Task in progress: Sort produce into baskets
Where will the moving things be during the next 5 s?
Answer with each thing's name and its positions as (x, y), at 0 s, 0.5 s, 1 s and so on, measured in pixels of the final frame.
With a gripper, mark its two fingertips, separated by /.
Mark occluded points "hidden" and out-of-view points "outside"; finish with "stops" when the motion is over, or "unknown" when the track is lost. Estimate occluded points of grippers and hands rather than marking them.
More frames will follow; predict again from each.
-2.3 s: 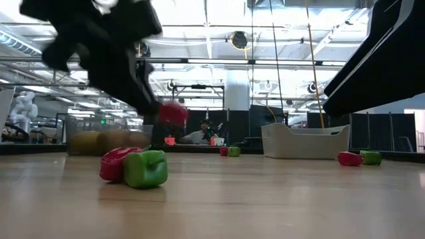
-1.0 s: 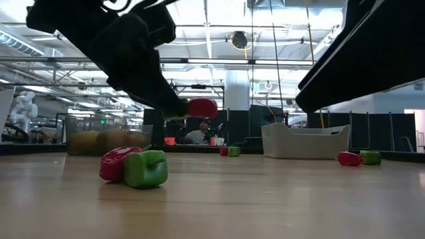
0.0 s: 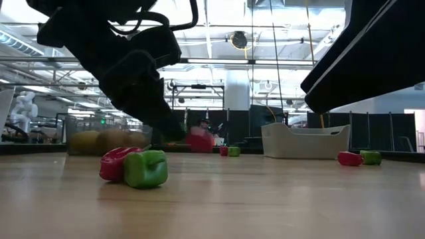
red toy pepper: (200, 141) (202, 158) stops
green toy pepper: (167, 133) (156, 155) (154, 157) (154, 157) (151, 153) (139, 140) hidden hidden hidden hidden hidden
robot's left gripper: (182, 138)/(184, 138) (177, 143)/(176, 146) (165, 150)/(164, 155) (159, 154)/(159, 158) (160, 169)/(161, 174) (151, 132)/(150, 131) (30, 8)/outside outside outside outside outside
robot's right gripper: (310, 103)/(303, 91) (310, 104)/(303, 91) (316, 108)/(306, 95) (316, 107)/(306, 95) (315, 107)/(305, 95) (315, 107)/(305, 94) (315, 106)/(304, 94) (309, 97)/(301, 92) (376, 88)/(332, 100) (412, 31)/(338, 85) outside/(359, 76)

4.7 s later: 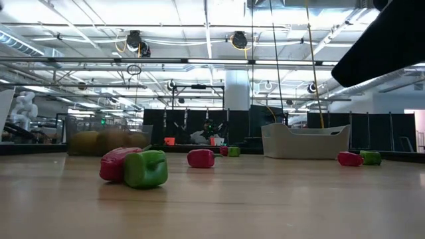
green toy pepper: (145, 169) (145, 169) (145, 169) (145, 169) (145, 169) (145, 169) (145, 169) (155, 146) hidden hidden hidden
red toy pepper: (122, 164) (122, 164) (122, 164) (121, 164) (115, 164) (109, 164) (105, 164) stops
robot's left gripper: outside outside (225, 100)/(209, 85) (234, 134)/(228, 138) (185, 89)/(160, 87) (173, 157)/(145, 168) (170, 190)/(140, 203) (174, 159)/(158, 161) outside outside outside
robot's right gripper: outside/(341, 80) outside/(371, 74) outside/(384, 74) outside/(385, 124) outside/(380, 125) outside/(380, 124) outside/(382, 125) outside/(381, 124) outside/(381, 123) outside/(359, 120) outside/(358, 112)

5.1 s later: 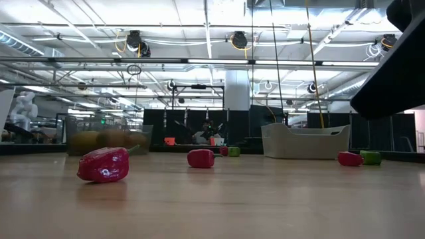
robot's left gripper: outside outside outside outside outside outside outside (143, 68)/(127, 58) (253, 94)/(261, 90) (241, 84)/(249, 76) (240, 119)/(250, 113)
robot's right gripper: outside/(358, 112) outside/(357, 112) outside/(357, 111) outside/(357, 111) outside/(370, 111) outside/(372, 111) outside/(357, 106) outside (336, 31)/(321, 39) (341, 17)/(322, 28) (329, 32)/(319, 29)

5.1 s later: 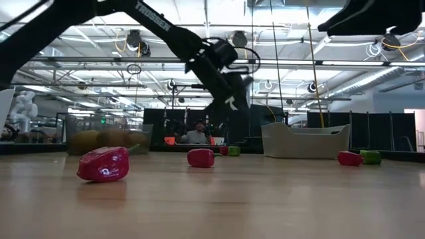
green toy pepper: (234, 151) (234, 151) (234, 151) (234, 151) (234, 151) (234, 151) (238, 151) (242, 151) (243, 145) (219, 90) (137, 11)
red toy pepper: (224, 151) (224, 151) (217, 151) (210, 150) stops
robot's left gripper: (239, 123)/(249, 118) (229, 137)/(239, 137) (229, 142)/(239, 145) (228, 145)/(239, 149) (226, 147)/(237, 150) (226, 147)/(240, 148) (228, 150)/(241, 151) (234, 155)/(240, 155) (242, 152)/(242, 152) (213, 95)/(213, 95) outside
robot's right gripper: (327, 32)/(318, 29) (324, 29)/(314, 28) (323, 29)/(313, 28) (321, 22)/(311, 21) (321, 22)/(311, 21) (320, 20)/(311, 18) (318, 10)/(309, 7) (318, 12)/(309, 6) (318, 12)/(309, 7) (318, 11)/(309, 8) (318, 8)/(309, 10)

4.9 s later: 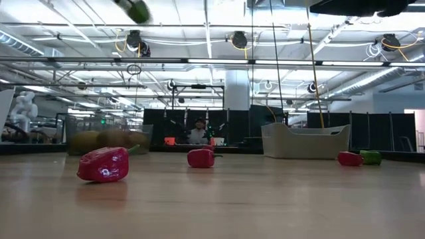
robot's left gripper: (120, 6)/(120, 6) outside outside outside (66, 22)/(67, 1) outside outside outside outside outside outside
robot's right gripper: (318, 9)/(309, 9) (330, 9)/(312, 26) (342, 74)/(330, 86) (384, 93)/(360, 104) (389, 81)/(362, 98) (422, 76)/(387, 98) outside/(400, 95) outside/(399, 95) stops

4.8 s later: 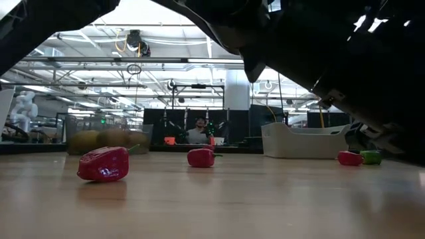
robot's left gripper: outside outside outside outside (420, 82)/outside outside outside outside outside outside (303, 34)/(325, 15)
robot's right gripper: outside/(398, 94) outside/(398, 94) outside/(398, 94) outside/(398, 94) outside/(397, 94) outside/(395, 93) outside/(397, 101) outside/(396, 102) outside/(394, 100) (372, 109)/(364, 107) (375, 133)/(362, 128)

